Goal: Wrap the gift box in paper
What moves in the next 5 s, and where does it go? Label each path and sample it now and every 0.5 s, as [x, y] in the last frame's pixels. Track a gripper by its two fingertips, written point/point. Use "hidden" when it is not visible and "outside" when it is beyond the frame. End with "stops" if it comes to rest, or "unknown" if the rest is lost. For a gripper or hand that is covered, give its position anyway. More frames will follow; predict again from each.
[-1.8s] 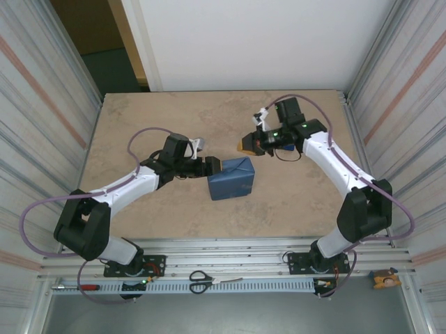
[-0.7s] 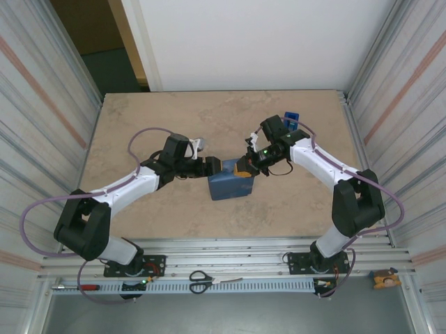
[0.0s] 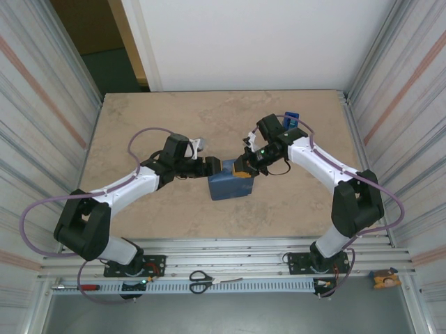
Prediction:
robot's left gripper: [210, 170]/[222, 168] [210, 169]/[221, 168] [212, 170]/[224, 169] [212, 170]/[224, 169] [212, 170]/[224, 169] [212, 170]/[224, 169] [211, 170]/[224, 170] [212, 161]/[218, 161] [234, 158]/[234, 158] [235, 165]/[235, 165] [234, 164]/[235, 164]
robot's right gripper: [233, 173]/[235, 174] [232, 173]/[236, 175] [235, 172]/[235, 172] [233, 161]/[233, 161] [230, 163]/[230, 163] [235, 175]/[235, 175] stops

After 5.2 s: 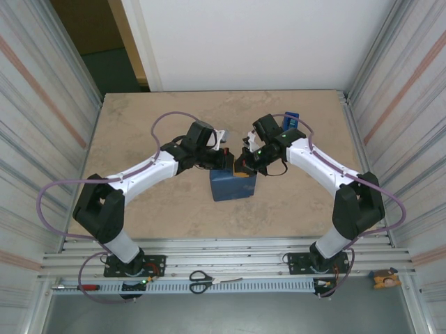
robot's right gripper: [233, 173]/[234, 173] [233, 172]/[237, 174] [232, 171]/[238, 174] [230, 169]/[241, 175] [231, 167]/[246, 177] [232, 168]/[248, 178] [236, 171]/[247, 178] [237, 173]/[252, 182] [245, 169]/[250, 172] [241, 157]/[242, 157] [241, 170]/[241, 170]

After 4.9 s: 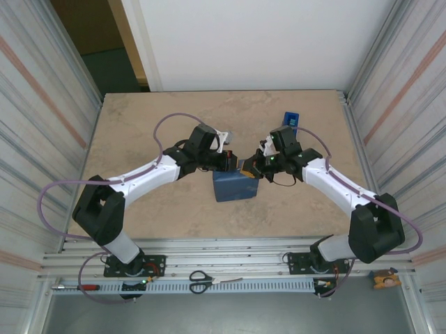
robot's left gripper: [237, 165]/[238, 165] [237, 165]/[238, 165] [237, 165]/[238, 165] [237, 165]/[238, 165] [237, 164]/[238, 164] [237, 164]/[238, 164] [237, 164]/[238, 164] [235, 165]/[236, 165] [238, 164]/[239, 164] [236, 156]/[236, 156] [240, 161]/[240, 161]
robot's right gripper: [241, 170]/[241, 171] [243, 171]/[243, 171] [245, 151]/[245, 151] [240, 164]/[240, 165] [240, 171]/[240, 171] stops

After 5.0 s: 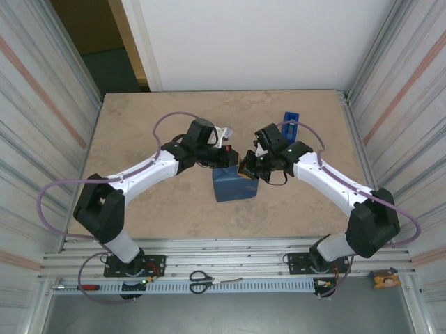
robot's left gripper: [240, 161]/[240, 161] [240, 162]/[241, 162] [239, 164]/[240, 164] [240, 164]/[240, 164] [239, 163]/[240, 163] [242, 165]/[242, 165] [242, 165]/[242, 165] [242, 165]/[242, 165] [240, 164]/[240, 164] [225, 152]/[232, 153] [199, 187]/[214, 193]
robot's right gripper: [239, 174]/[240, 174] [239, 174]/[240, 174] [238, 173]/[239, 173] [237, 171]/[241, 174] [234, 170]/[242, 174] [250, 168]/[250, 168] [243, 174]/[243, 174] [243, 170]/[243, 170] [243, 171]/[243, 171] [270, 162]/[284, 167] [258, 185]/[270, 178]

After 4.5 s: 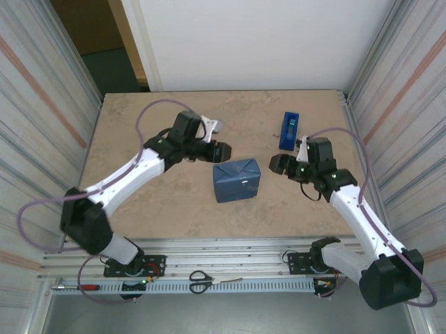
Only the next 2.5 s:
blue paper-wrapped gift box: [236, 180] [235, 176] [234, 171] [230, 167] [228, 165] [228, 164]
robot's left gripper: [224, 152]/[232, 154] [200, 187]/[215, 193] [214, 180]/[226, 185] [210, 160]/[220, 160] [189, 164]/[206, 162] [145, 159]/[170, 160]
robot's right gripper: [270, 163]/[284, 168] [257, 185]/[270, 178] [249, 180]/[258, 174] [244, 162]/[250, 161] [265, 154]/[280, 153] [303, 161]/[324, 164]

